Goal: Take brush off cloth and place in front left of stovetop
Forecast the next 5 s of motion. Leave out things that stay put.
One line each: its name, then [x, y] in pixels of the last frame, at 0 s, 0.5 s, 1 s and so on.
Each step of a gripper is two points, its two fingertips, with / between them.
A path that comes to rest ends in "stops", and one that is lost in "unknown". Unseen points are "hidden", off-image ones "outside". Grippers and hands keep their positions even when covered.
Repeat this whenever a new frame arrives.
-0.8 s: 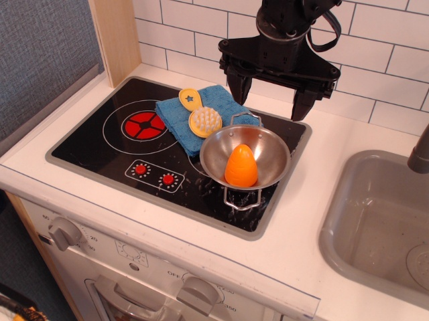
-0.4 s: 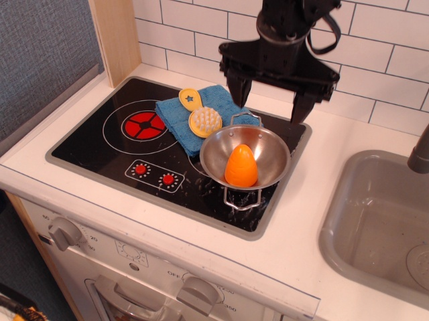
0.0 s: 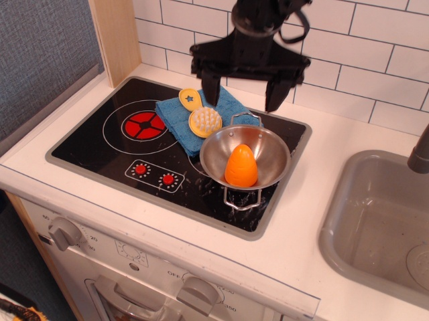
yellow scrub brush: [200, 114] [200, 114] [200, 114] [200, 114] [200, 114] [199, 109] [192, 84] [137, 85] [93, 122] [77, 136] [82, 135]
black robot gripper: [212, 106]/[270, 112] [197, 104]/[248, 98] [191, 113]/[236, 103] [187, 124]/[226, 113] [184, 132]/[221, 119] [183, 128]/[220, 116] [174, 104]/[214, 92] [118, 109]/[161, 91] [75, 147]/[113, 125] [61, 162]/[95, 137] [66, 160]/[99, 135]

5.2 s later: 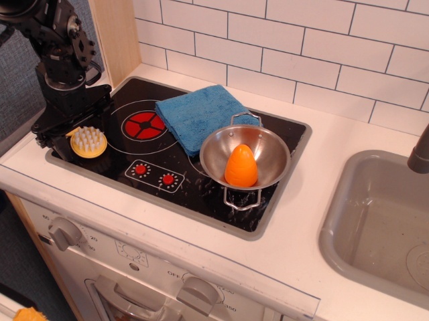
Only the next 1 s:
black robot gripper: [68, 160]/[101, 134] [68, 163]/[102, 136] [58, 139]/[99, 114]

